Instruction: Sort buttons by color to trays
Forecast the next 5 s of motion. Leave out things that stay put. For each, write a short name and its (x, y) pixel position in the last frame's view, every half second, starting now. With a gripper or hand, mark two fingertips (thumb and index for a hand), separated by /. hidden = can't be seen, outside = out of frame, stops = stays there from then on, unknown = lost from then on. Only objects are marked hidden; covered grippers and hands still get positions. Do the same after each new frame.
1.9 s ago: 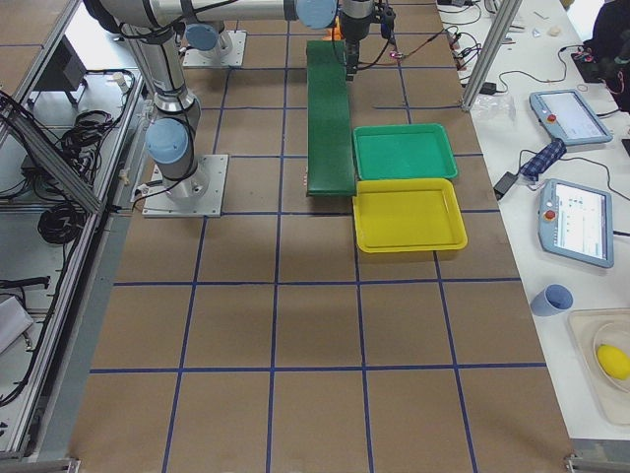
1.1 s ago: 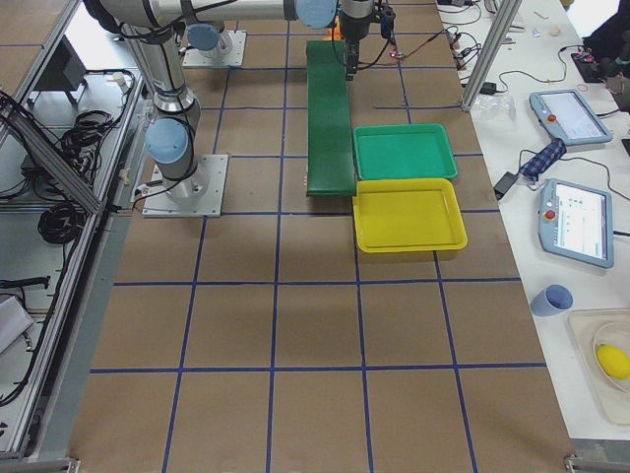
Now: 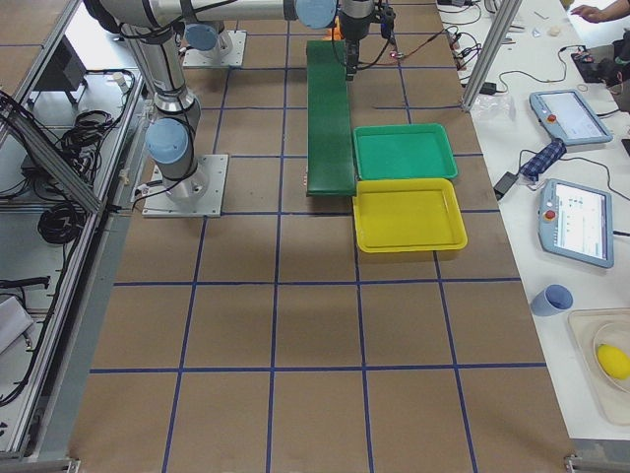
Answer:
human hand: (581, 17)/(570, 12) (571, 17)/(561, 12) (561, 17)/(552, 13) (560, 17)/(552, 14) (562, 18)/(554, 15) (563, 18)/(556, 15) stops
robot's left gripper: outside outside outside outside/(345, 4) (335, 6)/(346, 15) (333, 15)/(345, 24) (330, 23)/(341, 32) (338, 30)/(349, 39) (340, 32)/(349, 41) (341, 28)/(346, 34) (348, 14)/(354, 19)

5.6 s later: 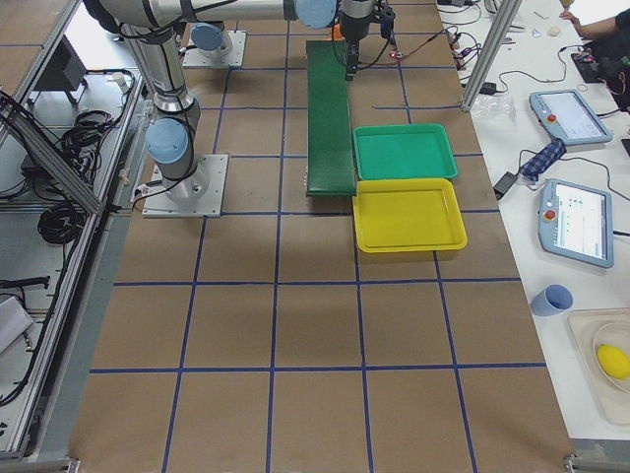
plain orange cylinder: (336, 32) (331, 34) (327, 40) (325, 46) (326, 49) (327, 52) (327, 56) (327, 58) (327, 61) (327, 64) (328, 67)
robot's left gripper: (337, 32)/(347, 37) (327, 35)/(337, 41) (325, 34)/(336, 42) (326, 25)/(344, 36) (333, 15)/(347, 25) (337, 26)/(346, 35) (336, 29)/(345, 37) (337, 34)/(345, 41) (336, 37)/(344, 44) stops

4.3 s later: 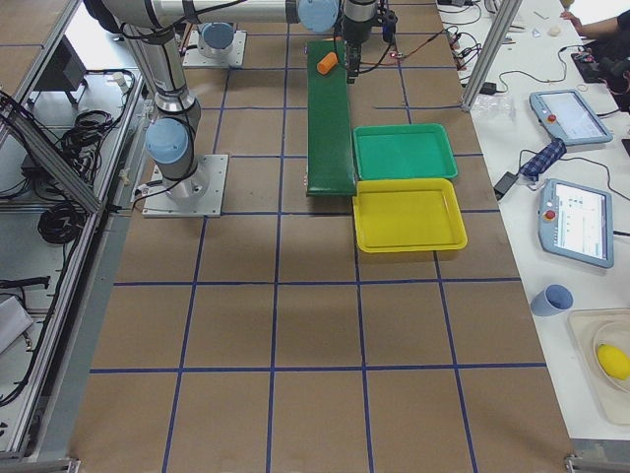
plain orange cylinder: (327, 63) (328, 66) (328, 69) (328, 72) (328, 75) (328, 79) (328, 83) (328, 86) (329, 89) (329, 92) (329, 96)
orange cylinder with white print: hidden hidden hidden hidden hidden hidden hidden (336, 25) (333, 35) (332, 41) (332, 46)
robot's left gripper: (335, 39)/(343, 46) (334, 39)/(342, 45) (332, 36)/(341, 42) (330, 37)/(339, 43) (328, 40)/(336, 46) (330, 41)/(334, 45) (338, 22)/(344, 26) (334, 25)/(342, 29) (330, 37)/(340, 41) (327, 44)/(337, 48) (328, 37)/(345, 44)

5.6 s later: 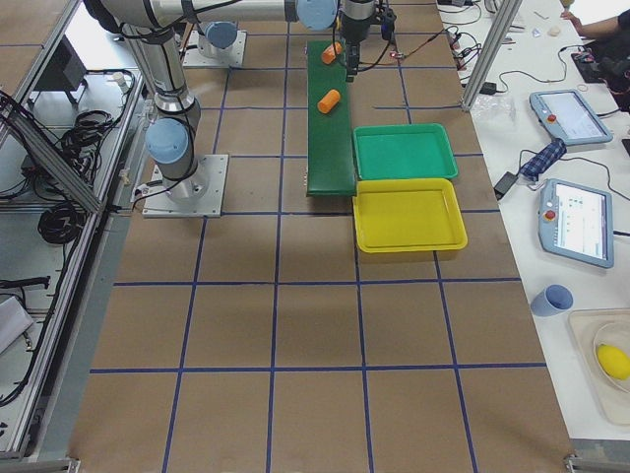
plain orange cylinder: (329, 101) (329, 105) (329, 109) (329, 112) (329, 116) (330, 119) (330, 123) (330, 127) (330, 130) (330, 134) (331, 138)
orange cylinder with white print: (332, 52) (330, 55) (329, 58) (329, 60) (329, 63) (329, 66) (329, 70) (329, 72) (329, 75) (329, 78) (329, 81)
robot's left gripper: (338, 11)/(352, 17) (347, 14)/(354, 22) (351, 20)/(353, 28) (350, 25)/(351, 33) (350, 28)/(350, 34) (351, 25)/(351, 29) (350, 22)/(352, 26) (342, 31)/(346, 35) (332, 41)/(338, 46) (328, 47)/(336, 52) (326, 43)/(340, 50)

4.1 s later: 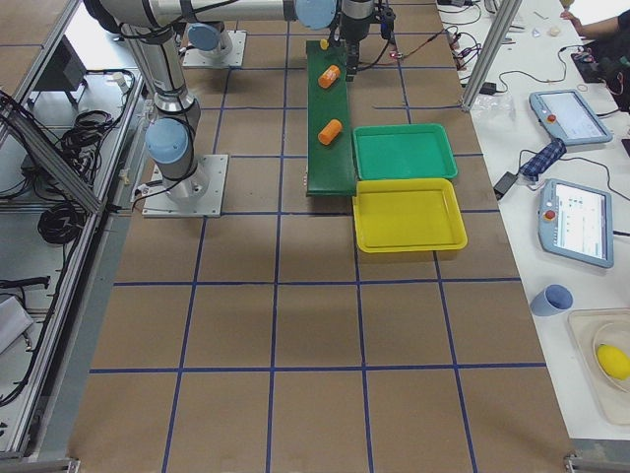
plain orange cylinder: (330, 131) (330, 135) (331, 139) (331, 144) (331, 148) (331, 152) (331, 156) (331, 159) (331, 163) (331, 168) (331, 172)
orange cylinder with white print: (329, 76) (329, 79) (329, 82) (329, 86) (329, 89) (329, 92) (329, 95) (330, 99) (330, 103) (330, 106) (330, 110)
yellow push button: (327, 42) (327, 49) (327, 55) (327, 58) (327, 61) (327, 64) (328, 67) (328, 69) (328, 73) (328, 76) (328, 79)
robot's left gripper: (331, 43)/(337, 48) (327, 47)/(335, 52) (326, 39)/(342, 48) (331, 21)/(347, 31) (329, 6)/(339, 16) (327, 9)/(332, 18) (327, 15)/(331, 24) (326, 18)/(330, 27) (330, 22)/(332, 26) (334, 22)/(339, 26) (335, 34)/(342, 38)

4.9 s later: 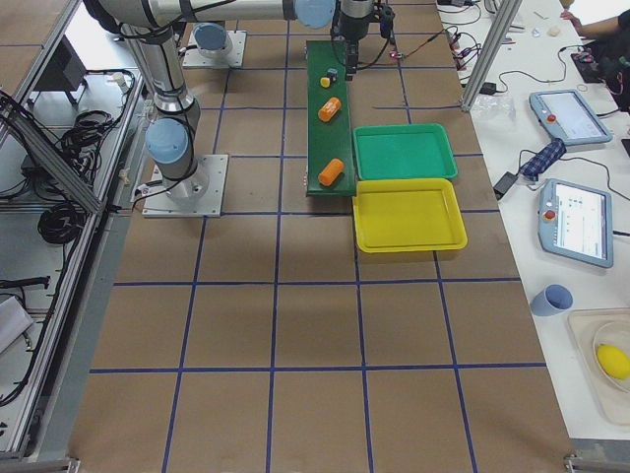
plain orange cylinder: (331, 171) (331, 176) (332, 180) (333, 204) (334, 233) (320, 244) (304, 253) (293, 258) stops
orange cylinder with white print: (330, 109) (330, 113) (330, 117) (330, 120) (330, 124) (330, 127) (330, 131) (330, 135) (330, 138) (329, 142) (329, 146)
yellow push button: (328, 79) (328, 82) (329, 85) (329, 89) (329, 92) (329, 95) (329, 99) (329, 102) (329, 106) (329, 110) (329, 114)
green push button: hidden hidden (335, 61) (335, 64) (336, 67) (336, 69) (336, 72) (336, 75) hidden hidden hidden
robot's left gripper: (335, 31)/(342, 35) (334, 52)/(342, 55) (329, 54)/(341, 58) (334, 34)/(351, 41) (339, 7)/(350, 14) outside/(343, 7) (346, 4)/(340, 12) (347, 11)/(339, 19) (345, 16)/(341, 20) (346, 13)/(343, 16) (341, 24)/(337, 26)
robot's right gripper: (348, 59)/(349, 80) (349, 59)/(349, 80) (348, 59)/(349, 80) (349, 59)/(349, 80) (349, 59)/(349, 80) (349, 59)/(349, 80) (349, 60)/(349, 81) (340, 62)/(340, 83) (337, 80)/(331, 98) (334, 90)/(330, 108) (324, 108)/(330, 128)

